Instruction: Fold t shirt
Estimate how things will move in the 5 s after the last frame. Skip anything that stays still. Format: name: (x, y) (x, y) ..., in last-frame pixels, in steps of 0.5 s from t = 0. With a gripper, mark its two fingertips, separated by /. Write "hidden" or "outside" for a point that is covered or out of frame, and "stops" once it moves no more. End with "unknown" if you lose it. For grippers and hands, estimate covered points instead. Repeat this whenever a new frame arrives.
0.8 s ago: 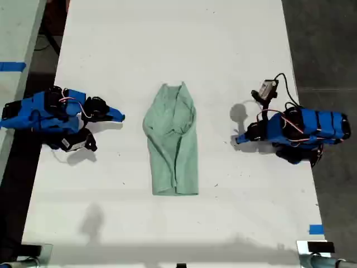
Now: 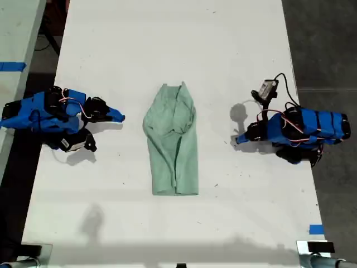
green t-shirt: (172, 140) (172, 140) (172, 140) (172, 140) (171, 140) (170, 140) (170, 140) (168, 134) (164, 120) (160, 114) (160, 115)
robot's left gripper: (124, 122)/(124, 122) (124, 126)/(124, 126) (139, 141)/(139, 141) (153, 174)/(156, 175) (152, 181)/(162, 184) (158, 182)/(158, 182) (158, 182)/(159, 182) (160, 183)/(161, 183) (156, 113)/(156, 113) (140, 94)/(148, 91) (133, 78)/(139, 75)
robot's right gripper: (240, 142)/(239, 142) (240, 143)/(240, 143) (228, 145)/(228, 145) (210, 161)/(209, 161) (206, 165)/(205, 166) (195, 183)/(187, 187) (194, 186)/(187, 190) (189, 178)/(188, 179) (183, 114)/(182, 114) (195, 92)/(179, 94) (198, 95)/(191, 96)

